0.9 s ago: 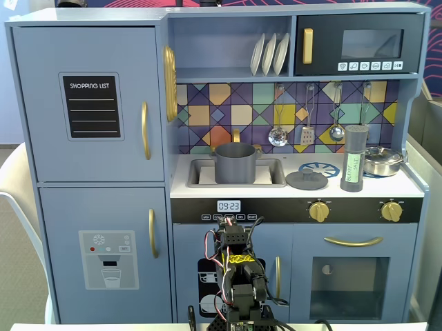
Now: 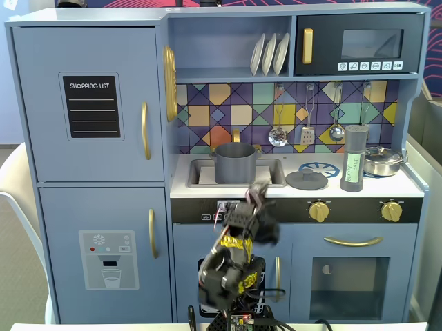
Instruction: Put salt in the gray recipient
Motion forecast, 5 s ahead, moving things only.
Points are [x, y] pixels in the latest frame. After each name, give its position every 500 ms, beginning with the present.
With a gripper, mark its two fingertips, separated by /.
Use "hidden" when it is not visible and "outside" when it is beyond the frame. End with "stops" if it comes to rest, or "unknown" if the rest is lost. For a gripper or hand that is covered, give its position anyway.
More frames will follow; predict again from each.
gray salt shaker with green label: [354, 159] [354, 159] [354, 159] [354, 159] [351, 154] [294, 122] [241, 119] [229, 122] [228, 123] stops
black robot gripper: [268, 222]/[273, 223] [325, 173]/[335, 177] [344, 157]/[365, 160] [348, 153]/[375, 157] [348, 149]/[368, 152] [292, 112]/[302, 125] [247, 108]/[244, 125] [238, 111]/[230, 127] [236, 112]/[227, 128] [235, 114]/[224, 128] [235, 115]/[224, 130]

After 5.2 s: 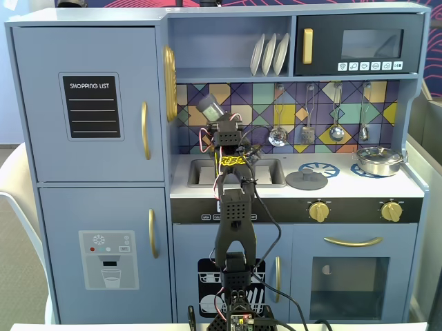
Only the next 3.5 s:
gray salt shaker with green label: [227, 126] [254, 102] [323, 116] [346, 151] [349, 153] [349, 158] stops
black robot gripper: [235, 116]/[224, 130] [256, 93]/[261, 106] [318, 111]/[340, 116] [341, 145]/[363, 146] [344, 146]/[365, 148] [341, 152]/[363, 154] [330, 165]/[347, 170] [256, 195]/[276, 194]

